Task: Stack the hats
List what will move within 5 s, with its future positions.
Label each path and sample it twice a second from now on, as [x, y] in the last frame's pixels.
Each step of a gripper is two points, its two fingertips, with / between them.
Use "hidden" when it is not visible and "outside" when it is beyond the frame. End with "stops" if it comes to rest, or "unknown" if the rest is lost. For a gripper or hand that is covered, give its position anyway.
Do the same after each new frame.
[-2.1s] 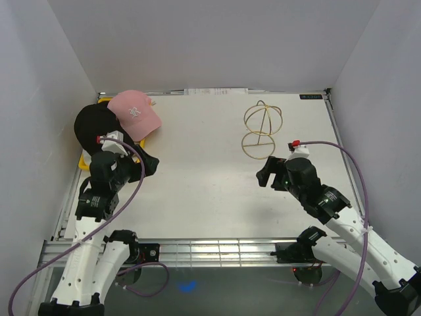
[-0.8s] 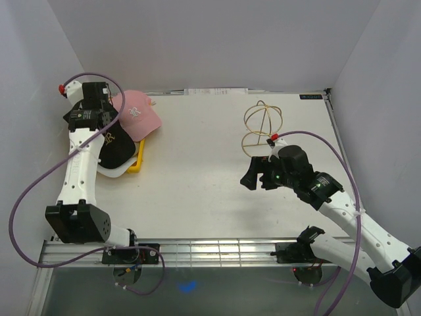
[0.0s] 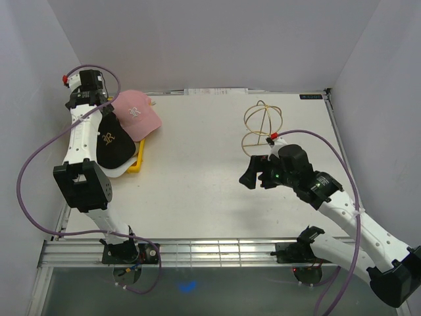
black cap with gold R: [105, 134] [107, 135] [107, 133] [111, 129] [129, 122] [167, 116] [217, 113] [252, 118] [263, 122] [267, 128] [267, 131]
robot's left gripper: [87, 125]/[102, 114] [93, 121]/[94, 121] [96, 120]/[96, 120] [96, 112]/[96, 112] [112, 106]/[112, 106] [149, 99]/[149, 99] [205, 96]/[205, 96] [243, 100]/[243, 100] [258, 107]/[258, 107] [264, 112]/[264, 112] [265, 117]/[265, 117]
robot's right gripper: [240, 179]/[257, 177] [241, 179]/[258, 177] [241, 178]/[258, 175] [240, 174]/[258, 172] [237, 161]/[256, 159] [251, 125]/[272, 127] [275, 111]/[295, 119] [283, 108]/[302, 118] [284, 109]/[303, 119] [282, 118]/[301, 127] [280, 119]/[300, 129]

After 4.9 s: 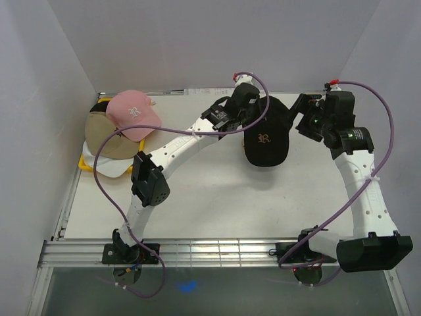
robot's left gripper: [265, 116]/[265, 116] [266, 119]/[266, 119] [267, 121]/[267, 121] [263, 128]/[264, 128] [262, 125]/[264, 125] [262, 119]/[267, 118] [263, 114]/[268, 113] [217, 108]/[230, 105] [95, 111]/[109, 96] [82, 125]/[95, 111] [89, 138]/[102, 126]
robot's right gripper: [281, 119]/[300, 129] [275, 117]/[294, 126] [275, 121]/[293, 130] [274, 125]/[292, 134] [274, 126]/[292, 135] [275, 122]/[293, 131] [276, 121]/[294, 130] [278, 121]/[296, 129] [262, 135]/[280, 139] [260, 143]/[277, 146] [258, 148]/[275, 151]

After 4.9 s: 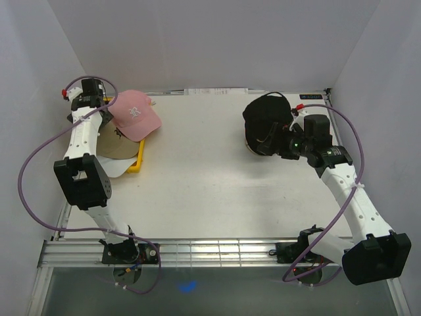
tan cap: [111, 136] [111, 137] [110, 137] [104, 134] [110, 134] [121, 134] [130, 134] [134, 137] [136, 138] [147, 132] [178, 91]
robot's left gripper: [89, 136]/[102, 125] [96, 134]/[98, 132] [96, 132]/[96, 132] [89, 123]/[89, 123] [96, 122]/[96, 122] [110, 122]/[110, 122] [119, 122]/[119, 122] [123, 126]/[123, 126] [124, 130]/[124, 130] [125, 134]/[132, 124] [127, 119]/[134, 106]
robot's right gripper: [258, 148]/[276, 151] [258, 147]/[275, 150] [258, 147]/[275, 150] [257, 148]/[273, 151] [230, 151]/[244, 152] [192, 155]/[205, 159] [170, 148]/[180, 160] [155, 145]/[163, 161] [157, 144]/[158, 148] [167, 134]/[167, 134] [199, 100]/[199, 100]

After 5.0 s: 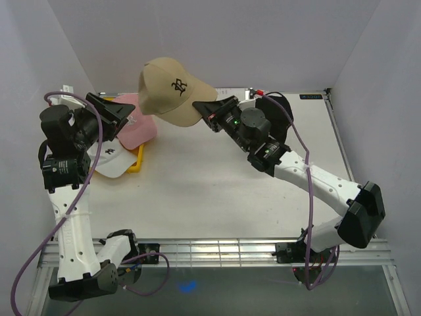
tan cap: [174, 92] [244, 83] [277, 86] [277, 95] [270, 102] [268, 112] [268, 119] [268, 123] [267, 125] stops
robot's left gripper: [127, 118]/[133, 105] [144, 136]/[150, 125] [153, 145]/[159, 136] [156, 149]/[163, 140] [158, 151]/[165, 142] [159, 154]/[167, 145] [159, 155]/[167, 146] [158, 157]/[166, 148] [158, 157]/[166, 149] [157, 159]/[165, 150] [157, 161]/[165, 152]
robot's right gripper: [195, 102]/[195, 103] [260, 86]/[260, 87] [282, 105]/[283, 105] [281, 111]/[281, 112] [271, 119]/[271, 119] [271, 130]/[271, 131] [272, 138]/[272, 138] [271, 144]/[271, 144] [269, 147]/[269, 147] [267, 150]/[267, 151] [266, 151]/[265, 153]

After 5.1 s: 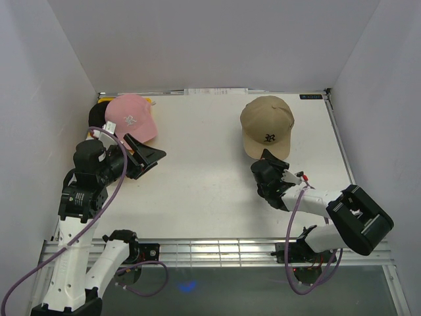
robot's left gripper: [157, 161]/[165, 152] [157, 162]/[165, 153] [157, 162]/[165, 153] [157, 162]/[165, 154] [156, 162]/[164, 153] [153, 162]/[163, 152] [143, 166]/[156, 154] [136, 158]/[151, 148] [128, 138]/[143, 127] [133, 156]/[147, 146] [133, 157]/[146, 148]
robot's right gripper: [266, 152]/[266, 153] [266, 152]/[266, 154] [266, 152]/[264, 157] [263, 162]/[264, 172] [262, 164]/[264, 175] [258, 180]/[264, 189] [223, 165]/[233, 170] [201, 148]/[211, 151] [161, 135]/[170, 139] [146, 141]/[155, 146] [145, 133]/[152, 140]

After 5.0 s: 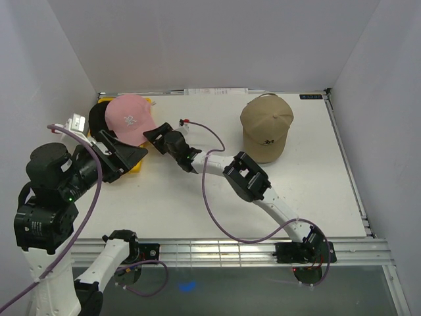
pink cap: [132, 120] [131, 120] [130, 117] [127, 116] [118, 103] [145, 85] [198, 70] [217, 79] stops
robot's left gripper: [133, 157]/[146, 148] [135, 156]/[148, 148] [136, 158]/[149, 149] [135, 158]/[148, 149] [129, 146]/[142, 137] [123, 114]/[133, 104] [152, 104]/[158, 91] [193, 112]/[195, 99] [207, 123]/[210, 111] [214, 126]/[216, 113] [212, 121]/[212, 107]
robot's right gripper: [145, 133]/[152, 140] [147, 130]/[152, 136] [148, 127]/[148, 127] [145, 125]/[145, 125] [140, 113]/[140, 113] [158, 99]/[158, 100] [221, 79]/[221, 80] [235, 96]/[234, 97] [235, 94]/[235, 95] [234, 96]/[234, 97] [236, 101]/[235, 101]

